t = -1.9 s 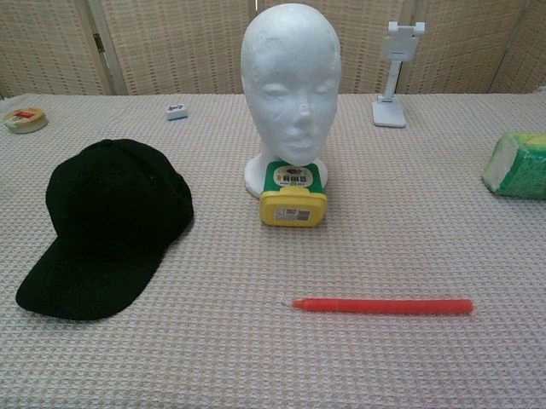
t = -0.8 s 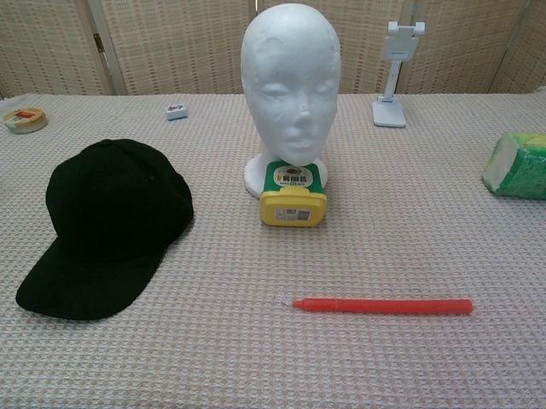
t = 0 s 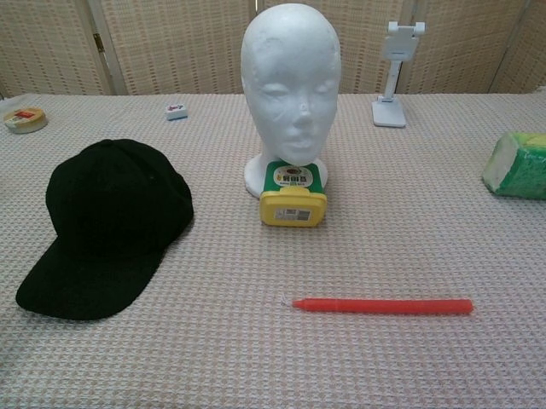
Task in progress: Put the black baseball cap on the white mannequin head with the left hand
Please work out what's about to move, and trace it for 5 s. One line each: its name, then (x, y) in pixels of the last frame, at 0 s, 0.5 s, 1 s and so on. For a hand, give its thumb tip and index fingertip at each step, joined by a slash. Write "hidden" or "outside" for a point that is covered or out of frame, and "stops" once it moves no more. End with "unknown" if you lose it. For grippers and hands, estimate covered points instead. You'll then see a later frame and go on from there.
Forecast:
black baseball cap: (108, 227) (108, 227) (108, 227) (108, 227) (108, 227) (108, 227) (109, 225) (111, 223) (110, 218) (105, 190) (97, 163)
left robot hand: outside (0, 366)/(20, 278) (12, 355)/(62, 274) (26, 343)/(73, 262) (38, 325)/(75, 258) (46, 320)/(77, 264) (54, 308)/(76, 268) (60, 306)/(77, 273) (58, 295)/(68, 274) (43, 261)/(44, 245) (24, 230)/(19, 216)

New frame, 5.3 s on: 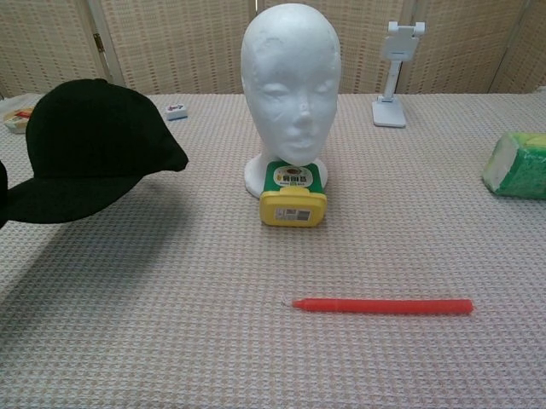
black baseball cap: (90, 148) (49, 80) (82, 24) (139, 0) (205, 0) (237, 0) (279, 0) (278, 0) (280, 13) (286, 30) (279, 20)
left robot hand: (8, 214)/(2, 199) outside outside (51, 0)/(49, 0) (126, 0)/(124, 0) (171, 0)/(169, 0) (210, 0)/(211, 0) (216, 0)/(221, 0) (220, 28)/(226, 20) (224, 64)/(230, 44) (222, 66)/(229, 44)

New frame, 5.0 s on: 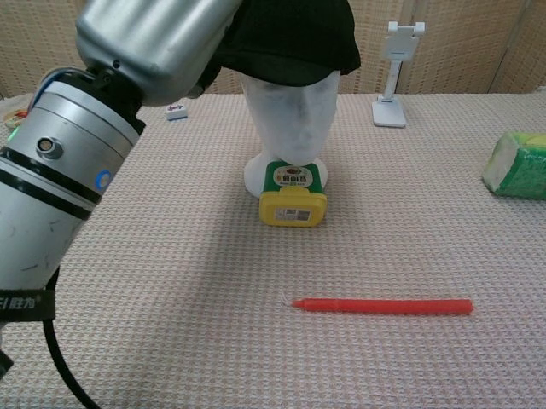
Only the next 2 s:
black baseball cap: (279, 20) (288, 63) (292, 69) stops
left robot hand: (222, 66)/(229, 44) (226, 109)/(256, 7) (76, 147)/(102, 20) outside outside

